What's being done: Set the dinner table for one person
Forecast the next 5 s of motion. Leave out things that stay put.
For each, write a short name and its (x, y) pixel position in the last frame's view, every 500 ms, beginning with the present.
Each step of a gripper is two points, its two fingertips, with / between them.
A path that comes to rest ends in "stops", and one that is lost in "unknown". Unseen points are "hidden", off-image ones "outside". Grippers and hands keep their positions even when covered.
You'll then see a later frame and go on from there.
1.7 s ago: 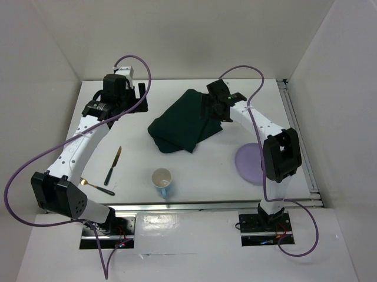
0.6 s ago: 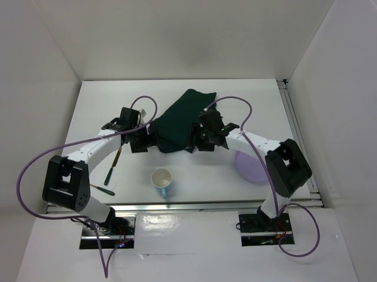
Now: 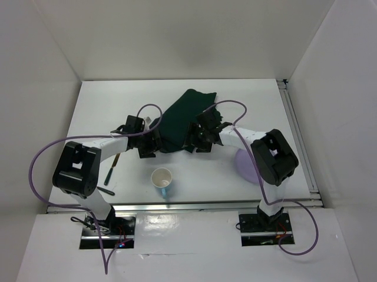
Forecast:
dark green cloth placemat: (185, 121) (185, 118) (186, 114) (189, 119) (190, 132) (192, 146) (192, 146) (192, 142) (181, 123) (170, 104) (173, 105)
robot's left gripper: (155, 156)/(168, 150) (163, 152)/(163, 152) (156, 135)/(156, 135) (140, 114)/(140, 114) (124, 132)/(134, 126) (126, 163)/(139, 154) (135, 162)/(141, 157) (138, 153)/(138, 153) (132, 96)/(132, 96) (123, 83)/(123, 83) (123, 73)/(123, 73)
robot's right gripper: (182, 146)/(196, 151) (189, 148)/(189, 148) (200, 104)/(200, 104) (229, 115)/(229, 115) (225, 132)/(234, 136) (223, 160)/(233, 172) (217, 172)/(225, 188) (212, 180)/(213, 181) (216, 97)/(216, 97) (218, 89)/(218, 89) (226, 73)/(226, 74)

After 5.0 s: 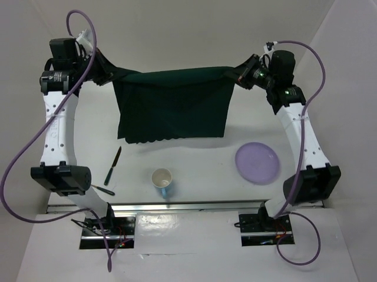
dark green cloth placemat: (173, 105) (176, 115) (179, 125) (181, 133) (181, 133) (181, 130) (180, 125) (179, 120) (176, 122) (176, 123) (179, 120)
robot's left gripper: (123, 73)/(123, 73) (133, 63)/(133, 63) (120, 122)/(132, 113) (120, 119)/(123, 117) (131, 129)/(140, 124) (138, 122)/(140, 121) (144, 103)/(144, 103) (132, 107)/(132, 107) (122, 119)/(127, 116) (137, 151)/(137, 151) (141, 144)/(141, 144)
robot's right gripper: (226, 73)/(226, 74) (220, 60)/(220, 60) (223, 118)/(232, 126) (234, 118)/(237, 120) (228, 113)/(239, 119) (218, 117)/(220, 118) (218, 104)/(218, 104) (212, 102)/(223, 107) (216, 113)/(226, 118) (208, 145)/(208, 145) (212, 145)/(212, 145)

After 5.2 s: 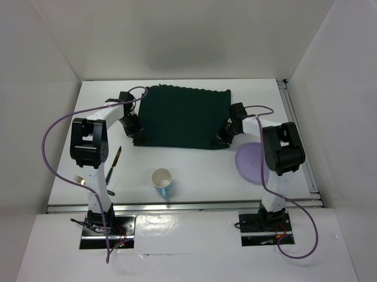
light blue mug: (162, 180) (162, 180) (162, 180) (162, 180) (167, 171) (185, 105) (210, 98) (217, 94) stops
robot's left gripper: (141, 140)/(141, 140) (141, 146)/(141, 146) (125, 125)/(133, 122) (110, 118)/(117, 115) (109, 121)/(116, 118) (111, 121)/(118, 118) (113, 130)/(120, 127) (115, 134)/(121, 131) (116, 134)/(122, 132) (116, 135)/(122, 132) (117, 138)/(123, 136)
robot's right gripper: (213, 143)/(213, 143) (215, 142)/(216, 142) (179, 130)/(196, 130) (163, 175)/(177, 168) (173, 171)/(173, 171) (201, 95)/(201, 95) (228, 97)/(229, 97) (225, 94)/(226, 95) (216, 88)/(227, 92) (228, 85)/(245, 92) (236, 153)/(251, 159)

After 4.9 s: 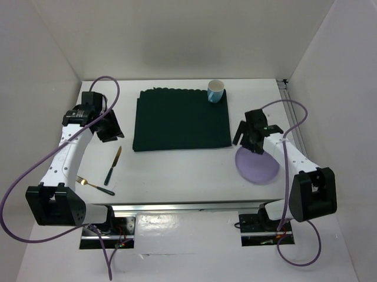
purple plate: (257, 163) (257, 163) (251, 162) (199, 132) (194, 123) (187, 117) (182, 116) stops
gold knife with dark handle: (113, 166) (113, 166) (113, 166) (113, 166) (113, 166) (113, 166) (113, 166) (113, 166) (114, 166) (122, 161) (153, 135)
robot's left gripper: (116, 138)/(123, 135) (116, 138)/(123, 135) (116, 138)/(123, 135) (116, 137)/(122, 134) (110, 135)/(117, 132) (111, 137)/(118, 133) (111, 144)/(118, 141) (105, 164)/(118, 158) (109, 173)/(120, 165) (118, 171)/(118, 171) (137, 139)/(137, 139)
robot's right gripper: (236, 144)/(252, 150) (230, 161)/(240, 164) (231, 151)/(231, 151) (178, 125)/(178, 125) (176, 124)/(176, 124) (166, 119)/(166, 119) (152, 119)/(167, 115) (163, 113)/(180, 110) (178, 138)/(195, 135) (182, 133)/(199, 132) (211, 126)/(228, 128)

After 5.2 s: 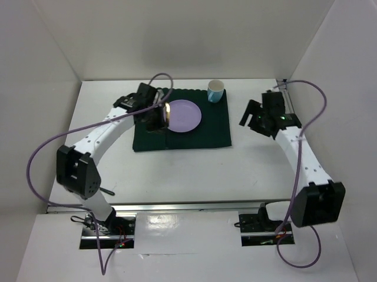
gold knife with dark handle: (167, 124) (217, 121) (216, 123) stops
gold fork with dark handle: (94, 186) (94, 186) (94, 186) (94, 186) (94, 186) (94, 186) (94, 186) (94, 186) (94, 185) (99, 182) (123, 163)
robot's left gripper: (166, 133)/(166, 133) (216, 129)/(216, 129) (216, 128)/(216, 128) (212, 131)/(220, 130) (199, 125)/(203, 125) (106, 169)/(113, 161) (89, 125)/(98, 115) (76, 121)/(84, 110) (74, 121)/(82, 110) (75, 123)/(83, 112) (78, 124)/(85, 113)
robot's right gripper: (239, 123)/(256, 130) (254, 135)/(269, 146) (255, 137)/(270, 148) (255, 138)/(270, 148) (255, 136)/(270, 147) (246, 133)/(260, 143) (154, 175)/(167, 165) (114, 193)/(123, 179) (104, 195)/(112, 183) (109, 186)/(111, 183) (131, 170)/(133, 168)

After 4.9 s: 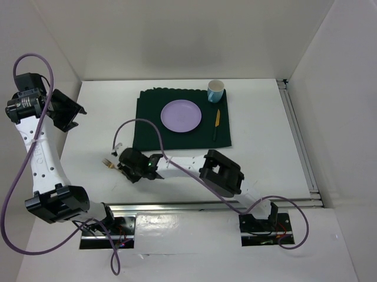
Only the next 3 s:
gold fork with dark handle: (120, 170) (134, 129) (143, 117) (153, 114) stops
robot's left gripper: (77, 123)/(85, 112) (81, 127)/(89, 116) (85, 131)/(92, 120) (87, 133)/(94, 122) (86, 132)/(94, 121) stops
robot's right gripper: (129, 177)/(131, 175) (135, 129)/(138, 129) (143, 124)/(146, 125) (154, 120)/(157, 120) (153, 121)/(155, 122) (149, 122)/(156, 124) (137, 123)/(155, 125)

